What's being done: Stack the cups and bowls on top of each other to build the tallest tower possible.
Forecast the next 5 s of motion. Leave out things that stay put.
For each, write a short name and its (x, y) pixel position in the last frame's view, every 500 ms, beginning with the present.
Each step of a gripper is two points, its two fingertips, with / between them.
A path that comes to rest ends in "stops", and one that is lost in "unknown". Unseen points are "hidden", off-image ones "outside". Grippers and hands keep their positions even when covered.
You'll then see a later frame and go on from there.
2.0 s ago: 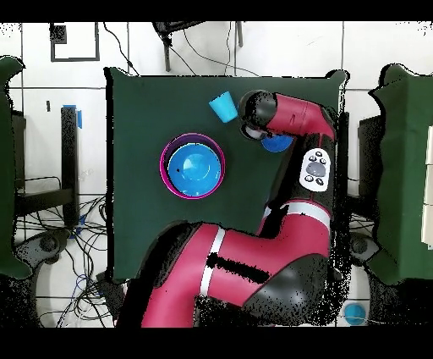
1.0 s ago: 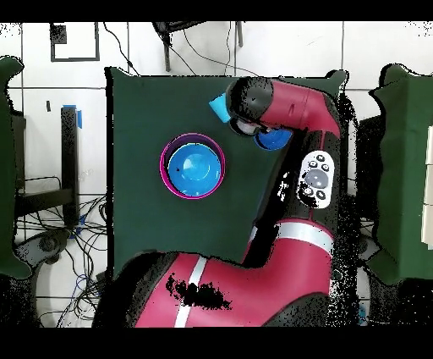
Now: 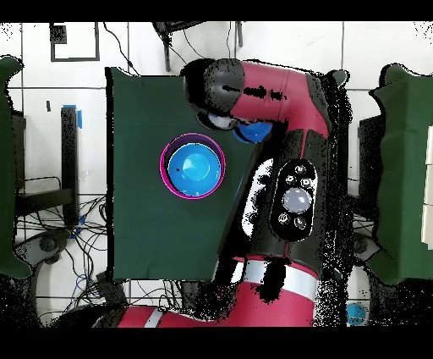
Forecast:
dark blue bowl: (252, 119) (234, 121) (223, 122) (212, 129) hidden hidden hidden hidden hidden hidden hidden
gripper: (240, 112)/(240, 112) (227, 116)/(227, 116) (219, 116)/(219, 116) (212, 123)/(212, 123) (205, 138)/(205, 138) (197, 147)/(197, 147) (195, 148)/(195, 148) (197, 148)/(197, 148) (190, 152)/(190, 152) stops

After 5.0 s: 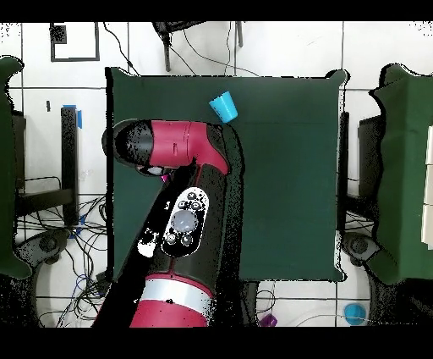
gripper: (187, 154)/(187, 154) (189, 154)/(189, 154) (189, 157)/(189, 157) (181, 167)/(181, 167) (174, 166)/(186, 172) (174, 164)/(186, 170) (187, 153)/(200, 160) (199, 134)/(212, 142) (197, 124)/(209, 132) (196, 111)/(209, 119) (202, 101)/(214, 108)

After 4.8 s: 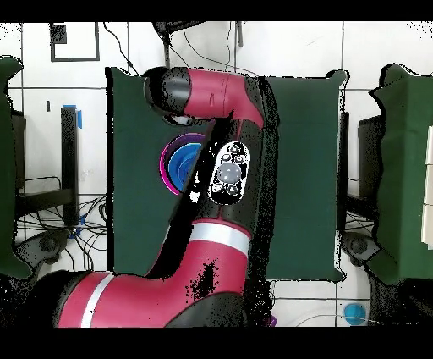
gripper: (201, 104)/(213, 111) (197, 94)/(209, 101) (183, 78)/(195, 84) (177, 68)/(188, 77) (176, 66)/(186, 77) (176, 63)/(185, 75) (178, 63)/(187, 75) (184, 67)/(193, 79) (192, 66)/(200, 78) (212, 67)/(220, 79) (225, 72)/(231, 84)

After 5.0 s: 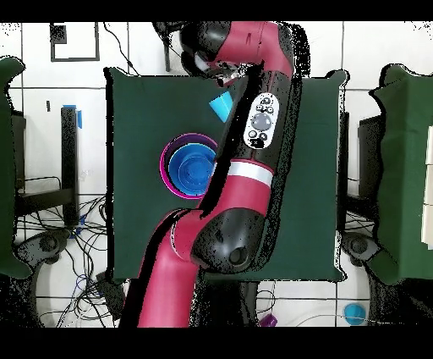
gripper: (226, 72)/(232, 84) (229, 71)/(235, 83) (217, 62)/(223, 75) (216, 56)/(224, 68) (227, 53)/(236, 64) (214, 56)/(224, 66) (198, 62)/(208, 71) (197, 64)/(208, 72) (209, 61)/(219, 70) (214, 67)/(224, 76) (215, 69)/(225, 78)

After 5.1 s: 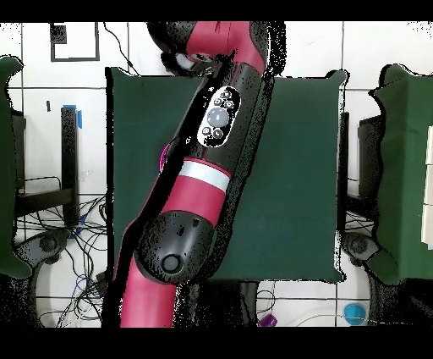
gripper: (214, 69)/(225, 79) (215, 75)/(225, 84) (212, 75)/(222, 84) (212, 76)/(222, 85) (212, 77)/(222, 86) (212, 74)/(221, 83) (216, 82)/(225, 91) (222, 86)/(231, 96) (223, 84)/(232, 94) (225, 88)/(234, 98) (227, 94)/(235, 104)

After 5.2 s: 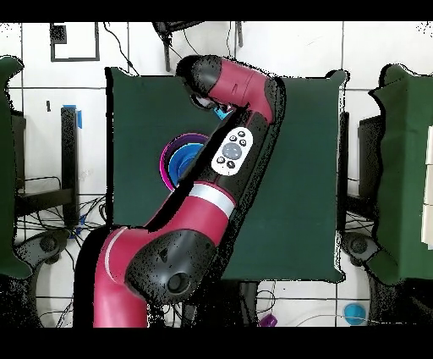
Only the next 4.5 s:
gripper: (227, 95)/(235, 105) (225, 92)/(233, 102) (220, 90)/(229, 100) (218, 89)/(226, 99) (215, 90)/(224, 100) (207, 88)/(217, 97) (188, 75)/(198, 82) (170, 69)/(180, 77) (140, 58)/(150, 67) (117, 61)/(126, 70)

